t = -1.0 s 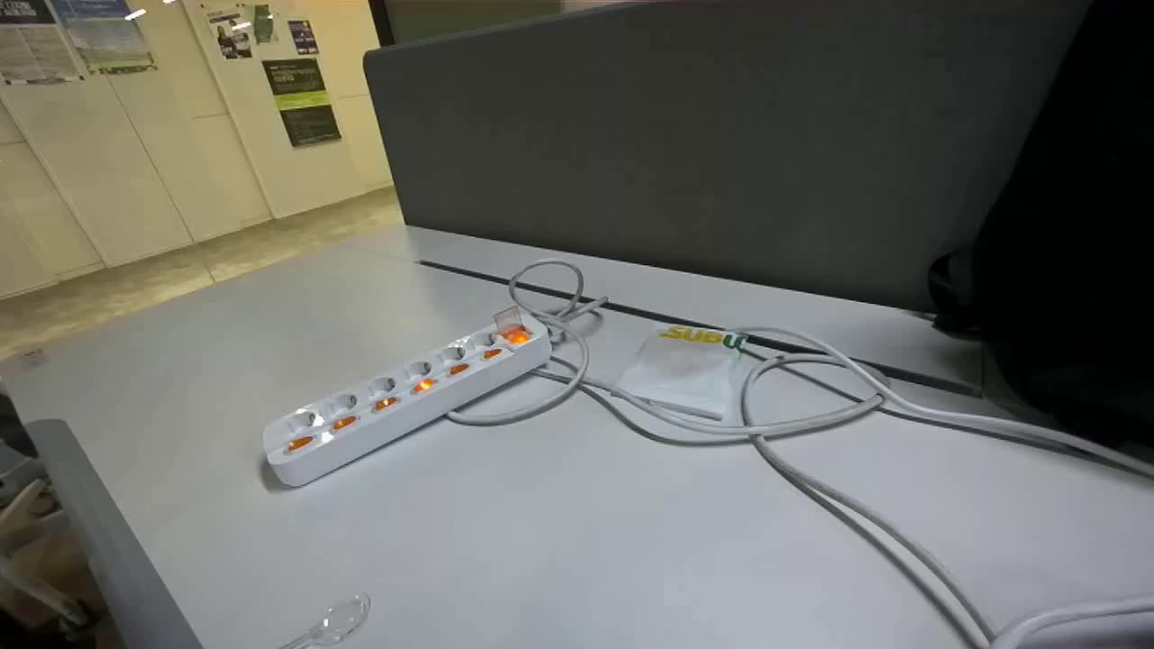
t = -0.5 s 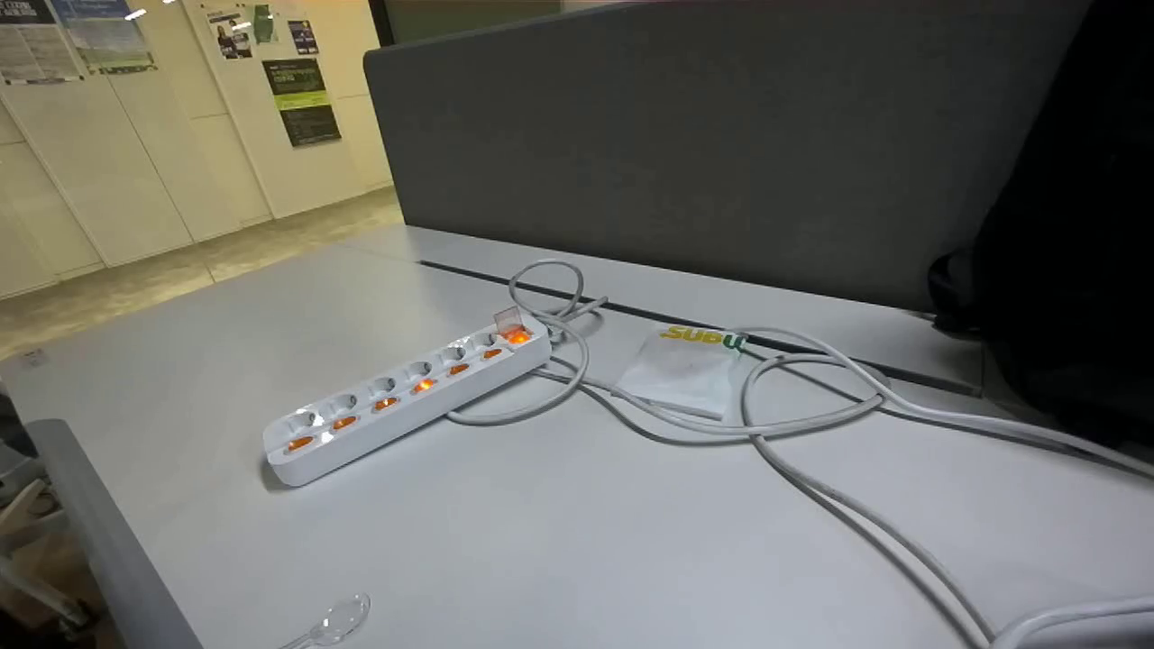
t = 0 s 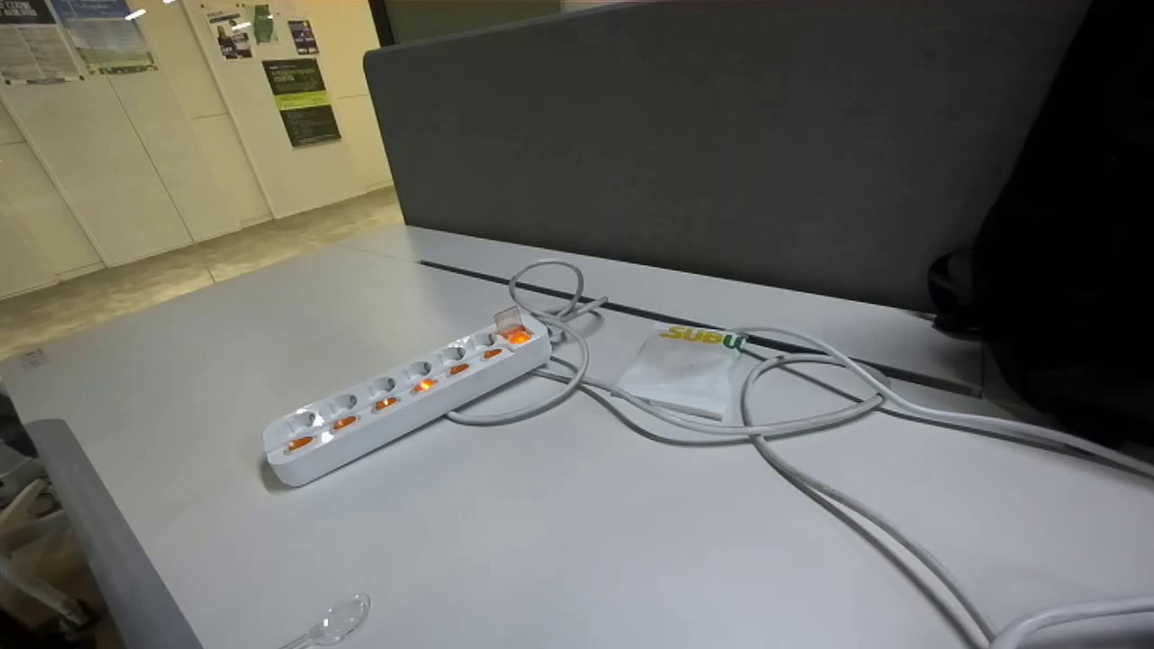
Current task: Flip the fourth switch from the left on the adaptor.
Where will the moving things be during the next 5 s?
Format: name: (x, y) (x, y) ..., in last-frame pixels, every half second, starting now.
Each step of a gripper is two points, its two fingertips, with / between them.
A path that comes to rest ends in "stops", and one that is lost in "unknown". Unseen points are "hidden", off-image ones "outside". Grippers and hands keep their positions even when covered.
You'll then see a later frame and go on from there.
gripper: outside outside (297, 55)/(293, 55) (326, 216)/(326, 215) (315, 283)/(315, 283) (316, 281)/(316, 281) (364, 288)/(363, 288) (393, 313)/(393, 313) (388, 317)/(387, 316) (403, 324)/(402, 323) (418, 346)/(418, 346)

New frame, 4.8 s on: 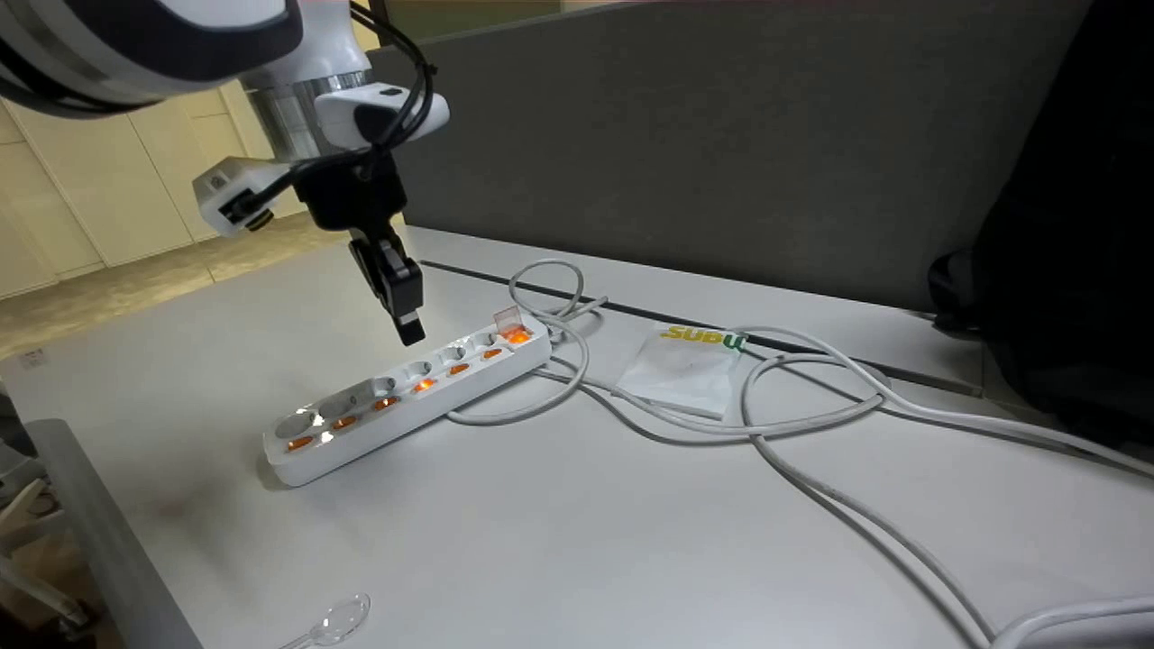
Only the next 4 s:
gripper: (415, 338)/(415, 338) (419, 354)/(419, 353) (416, 367)/(415, 367) (425, 382)/(425, 381) stops

